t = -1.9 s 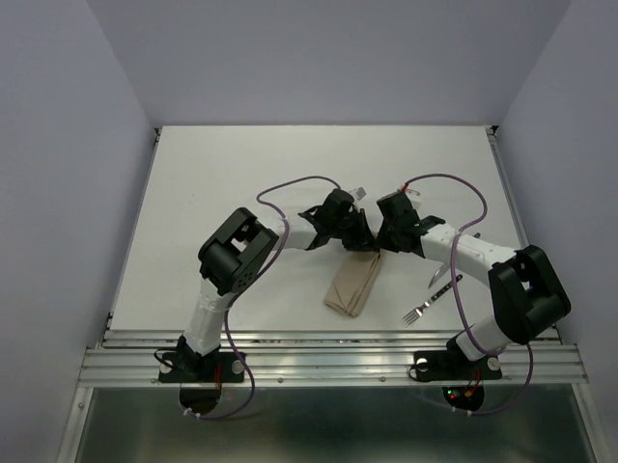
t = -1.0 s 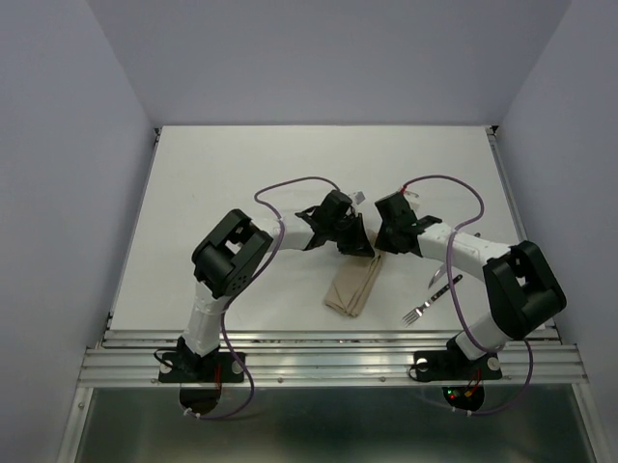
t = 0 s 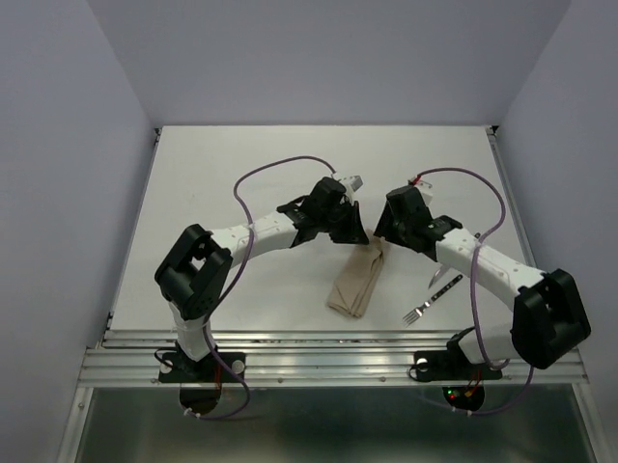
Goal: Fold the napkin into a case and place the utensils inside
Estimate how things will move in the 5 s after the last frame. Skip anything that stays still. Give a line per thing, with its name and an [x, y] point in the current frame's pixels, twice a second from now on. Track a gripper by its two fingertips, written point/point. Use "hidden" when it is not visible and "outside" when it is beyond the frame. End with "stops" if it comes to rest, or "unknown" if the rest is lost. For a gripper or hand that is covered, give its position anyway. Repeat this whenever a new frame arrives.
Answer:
robot's left gripper: [367, 242]/[367, 242] [353, 274]/[362, 277] [350, 287]/[360, 293] [352, 291]/[361, 297] [357, 296]/[357, 296] [364, 296]/[364, 296] [368, 296]/[368, 296] [360, 290]/[370, 296] [358, 287]/[381, 299] [366, 291]/[382, 300] [369, 292]/[375, 296]
robot's right gripper: [378, 228]/[394, 234] [384, 274]/[396, 279] [375, 290]/[383, 296] [367, 288]/[373, 293] [368, 290]/[369, 292] [370, 292]/[370, 292] [372, 292]/[372, 292] [385, 282]/[392, 287] [408, 254]/[430, 269] stops

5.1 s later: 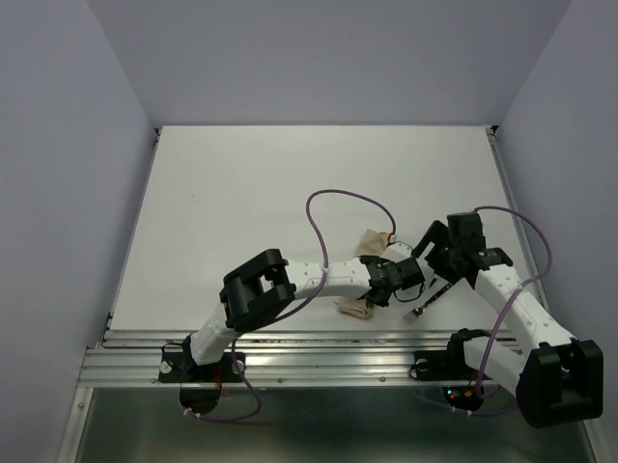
beige cloth napkin: [365, 275] [365, 269] [386, 273] [392, 260] [384, 251] [377, 248] [376, 247] [371, 245] [370, 242] [370, 240] [365, 237]
robot's left gripper: [369, 293]/[375, 296] [362, 287]/[362, 287] [383, 281]/[383, 281] [386, 263]/[386, 263] [372, 254]/[372, 254] [354, 245]/[361, 246] [327, 227]/[336, 228] [330, 229]/[338, 230] [346, 251]/[353, 252] [359, 257]/[361, 258] [346, 250]/[347, 250]
robot's right gripper: [411, 253]/[434, 269] [420, 250]/[443, 269] [424, 248]/[445, 267] [426, 247]/[447, 268] [427, 248]/[448, 268] [426, 248]/[447, 268] [418, 241]/[423, 246] [395, 223]/[398, 226] [385, 219]/[388, 222] [386, 219]/[389, 222] [385, 204]/[389, 207]

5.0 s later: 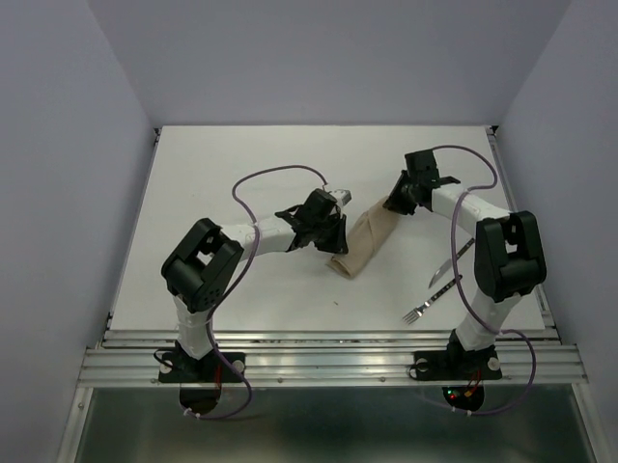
dark-handled knife: [454, 259] [454, 259] [454, 259] [454, 259] [454, 259] [454, 259] [454, 259] [454, 259] [453, 259] [434, 259] [393, 266]
robot's left gripper: [346, 250]/[347, 250] [345, 250]/[347, 250] [347, 246]/[348, 246] [342, 251]/[343, 251] [342, 241]/[344, 242] [346, 251]/[348, 252] [342, 252]/[344, 252] [333, 229]/[343, 230] [332, 231]/[343, 233] [328, 231]/[340, 233] [327, 233]/[340, 235]
robot's right gripper: [385, 204]/[389, 207] [378, 202]/[382, 205] [381, 199]/[385, 202] [376, 200]/[380, 203] [390, 190]/[396, 193] [401, 228]/[409, 232] [428, 238]/[444, 248] [446, 249]/[463, 262] [453, 250]/[467, 262] [444, 250]/[446, 252] [387, 259]/[389, 261]

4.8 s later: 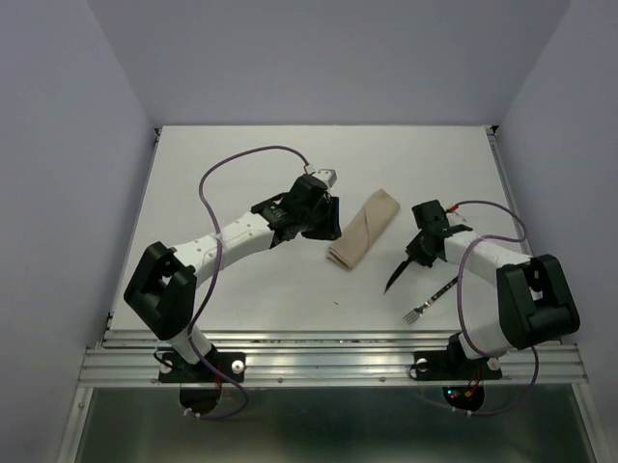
dark-handled knife: [408, 262] [370, 272] [363, 274] [363, 274] [363, 274] [363, 272] [355, 256] [341, 249] [327, 242] [328, 251] [337, 244]
robot's left gripper: [328, 232]/[340, 234] [324, 233]/[345, 235] [357, 248]/[371, 253] [370, 263]/[384, 271] [367, 266]/[374, 271] [372, 268]/[372, 268] [364, 235]/[364, 235] [343, 222]/[343, 222] [337, 234]/[337, 234] [335, 246]/[336, 246] [346, 239]/[346, 239]
robot's right gripper: [408, 256]/[410, 258] [369, 261]/[378, 271] [422, 228]/[441, 250] [437, 234]/[458, 256] [435, 237]/[456, 258] [431, 235]/[451, 255] [415, 202]/[426, 213] [394, 186]/[402, 194] [384, 200]/[389, 206] stops

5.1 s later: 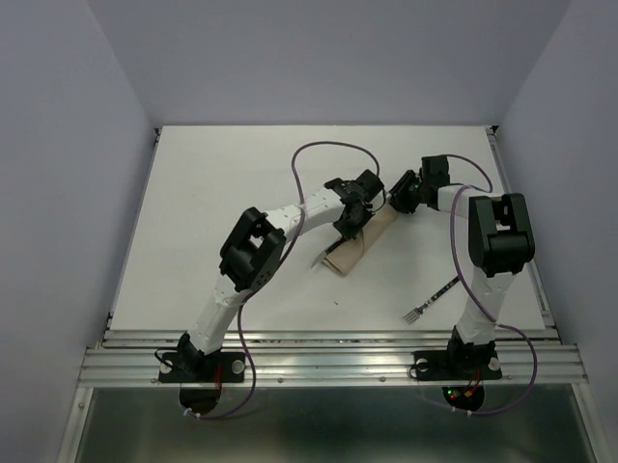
dark-handled knife: [339, 243] [348, 235] [348, 235] [349, 234] [349, 235] [349, 235] [348, 236] [349, 234] [353, 230] stops
robot's left gripper: [348, 237]/[348, 238] [354, 232]/[355, 232] [358, 230]/[358, 231] [356, 229]/[360, 232] [349, 228]/[358, 234] [331, 238]/[345, 248] [332, 244]/[341, 250] [335, 245]/[339, 248] [341, 241]/[345, 244] [340, 237]/[351, 245] [337, 223]/[351, 232]
robot's right gripper: [382, 200]/[387, 205] [382, 200]/[387, 205] [382, 200]/[387, 206] [383, 201]/[389, 207] [381, 202]/[388, 207] [381, 202]/[388, 208] [381, 202]/[388, 208] [381, 202]/[388, 208] [381, 202]/[388, 208] [381, 203]/[389, 209] [415, 193]/[436, 210]

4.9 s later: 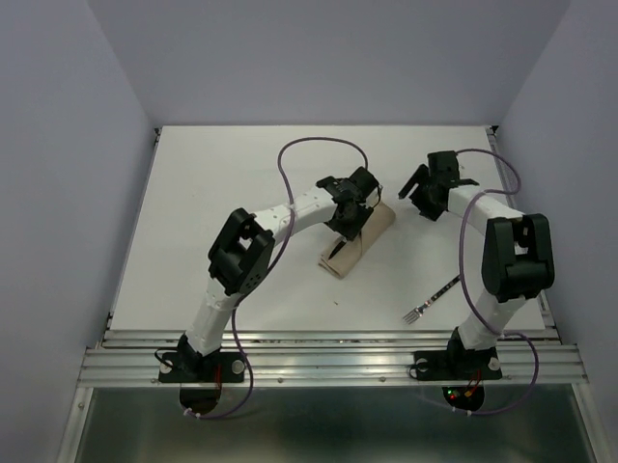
dark-handled fork: [432, 300] [432, 300] [432, 300] [433, 302] [391, 293] [363, 287] [363, 287] [363, 287] [363, 287] [363, 286] [358, 278]
robot's left gripper: [337, 230]/[350, 238] [333, 210]/[349, 217] [327, 224]/[343, 231] [328, 220]/[345, 225] [323, 218]/[340, 223] [326, 229]/[339, 233] [354, 273]/[370, 283] [366, 274]/[382, 284] [367, 278]/[375, 284] [368, 282]/[368, 283] [363, 276]/[363, 276]
robot's right gripper: [403, 197]/[422, 212] [444, 228]/[469, 250] [435, 277]/[453, 298] [434, 295]/[436, 297] [378, 280]/[380, 282] [376, 256]/[398, 277] [427, 227]/[450, 249] [427, 218]/[452, 238] [430, 221]/[454, 241] [426, 223]/[450, 242] [407, 219]/[429, 233]

